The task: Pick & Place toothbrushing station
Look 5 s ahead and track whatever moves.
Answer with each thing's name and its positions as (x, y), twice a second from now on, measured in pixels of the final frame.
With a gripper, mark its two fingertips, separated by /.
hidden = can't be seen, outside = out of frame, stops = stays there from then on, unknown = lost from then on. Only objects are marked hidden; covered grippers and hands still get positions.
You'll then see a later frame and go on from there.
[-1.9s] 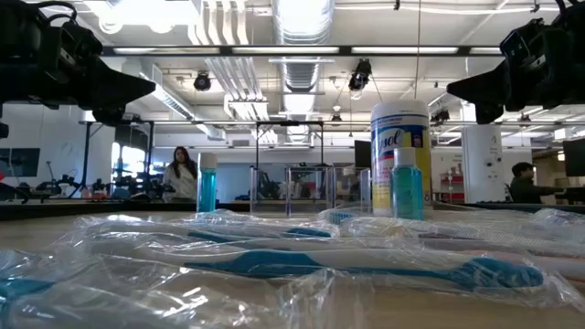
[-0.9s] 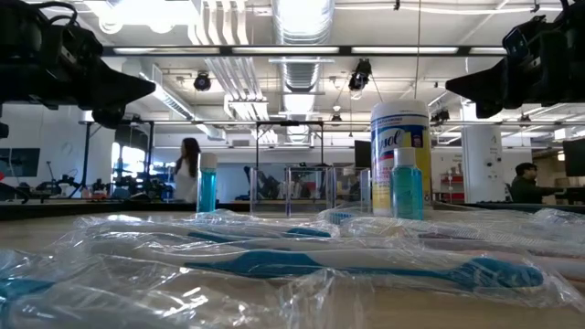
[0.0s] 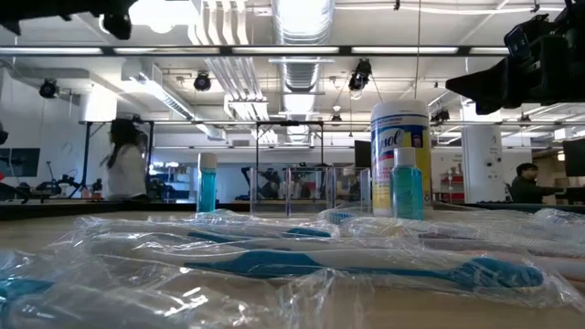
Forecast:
robot's left gripper: outside (225, 20)/(225, 20) (249, 41)/(248, 40) (261, 71)/(260, 70) (259, 84)/(255, 82) (244, 94)/(222, 90) (232, 115)/(200, 116) (227, 135)/(193, 138) (225, 156)/(190, 160) (223, 158)/(195, 161) (213, 161)/(199, 163)

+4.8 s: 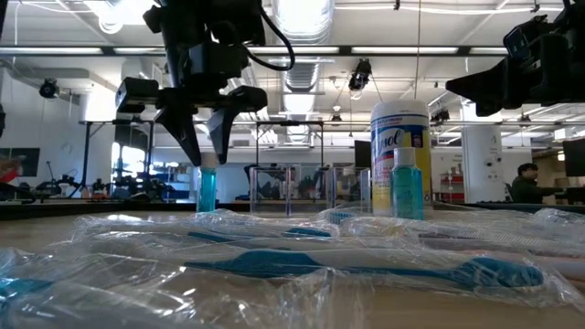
small blue mouthwash bottle: (207, 184) (207, 184) (227, 127) (218, 99) (208, 70) (201, 85) (193, 101) (192, 93) (196, 46) (224, 35) (255, 38)
robot's left gripper: (219, 159)/(198, 161) (214, 159)/(200, 160) (224, 94)/(214, 93) (210, 53)/(205, 47) (192, 50)/(189, 43) (175, 76)/(173, 69) (170, 82)/(168, 75) (170, 77)/(168, 70) (176, 37)/(174, 28) (204, 21)/(204, 13) (238, 22)/(239, 15)

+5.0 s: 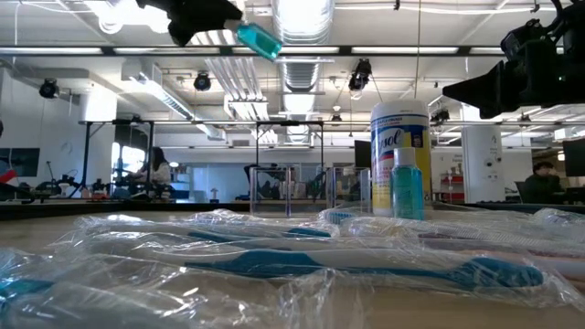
small blue mouthwash bottle: (255, 38) (281, 62) (295, 90) (300, 121) (303, 151) (303, 157) (303, 169) (303, 183) (298, 186) stops
robot's left gripper: (238, 22)/(239, 15) (267, 42)/(268, 38) (286, 64)/(288, 63) (293, 103)/(295, 103) (296, 125)/(298, 124) (295, 133)/(298, 132) (298, 146)/(300, 146) (297, 158)/(299, 158) (292, 163)/(294, 164) (291, 168)/(294, 169) (293, 167)/(297, 168)

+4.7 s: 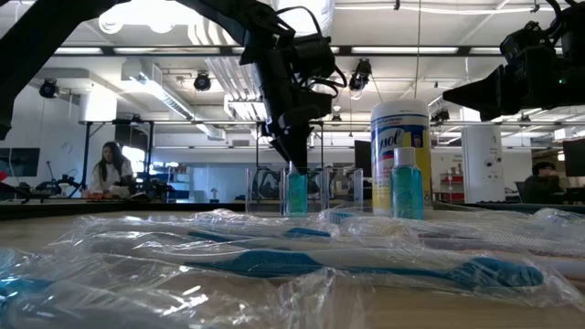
robot's left gripper: (293, 167)/(296, 168) (296, 160)/(301, 161) (279, 127)/(282, 126) (224, 40)/(225, 31) (170, 24)/(170, 24) (156, 27)/(156, 27) (140, 38)/(140, 38) (134, 56)/(134, 56) (146, 83)/(146, 83) (148, 94)/(148, 94) (147, 91)/(147, 91)
robot's right gripper: (442, 96)/(442, 96) (442, 96)/(442, 97) (442, 96)/(442, 96) (442, 96)/(442, 96) (442, 89)/(442, 89) (442, 88)/(442, 89) (442, 88)/(442, 89) (442, 89)/(442, 89) (445, 62)/(445, 62) (444, 14)/(444, 14) (425, 4)/(425, 4)

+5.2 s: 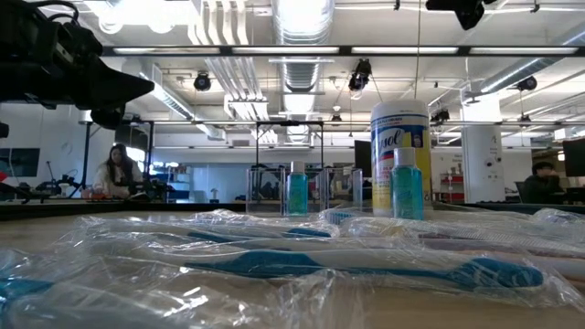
small blue mouthwash bottle: (407, 186) (407, 186) (407, 186) (407, 186) (407, 186) (407, 186) (407, 186) (407, 186) (406, 186) (405, 186) (405, 158)
robot's left gripper: (146, 88)/(146, 88) (146, 90)/(146, 90) (149, 103)/(149, 103) (150, 111)/(149, 111) (150, 114)/(149, 113) (150, 121)/(150, 121) stops
robot's right gripper: (425, 7)/(425, 7) (421, 15)/(421, 15) (409, 17)/(409, 17) (396, 50)/(396, 50) (397, 106)/(400, 112) (393, 105)/(408, 116) (395, 119)/(410, 126) (399, 147)/(413, 150) (397, 163)/(410, 163) (401, 162)/(404, 162) (390, 124)/(391, 126)

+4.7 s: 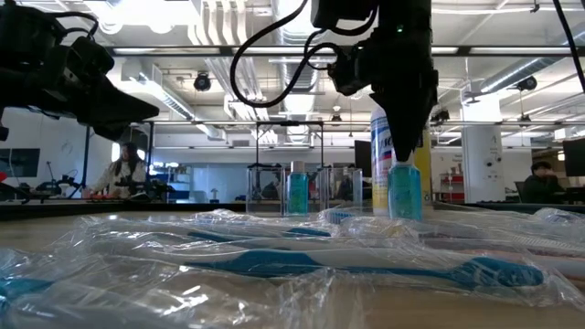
small blue mouthwash bottle: (404, 186) (406, 144) (406, 99) (402, 48) (436, 19) (453, 14) (473, 15) (502, 43) (531, 71) (554, 105) (560, 120)
robot's right gripper: (402, 161)/(404, 161) (390, 108)/(390, 112) (412, 71)/(411, 77) (414, 18)/(410, 26) outside/(442, 1) outside outside (533, 18)/(520, 26) (558, 47)/(543, 56) (582, 78)/(567, 87) outside/(572, 105)

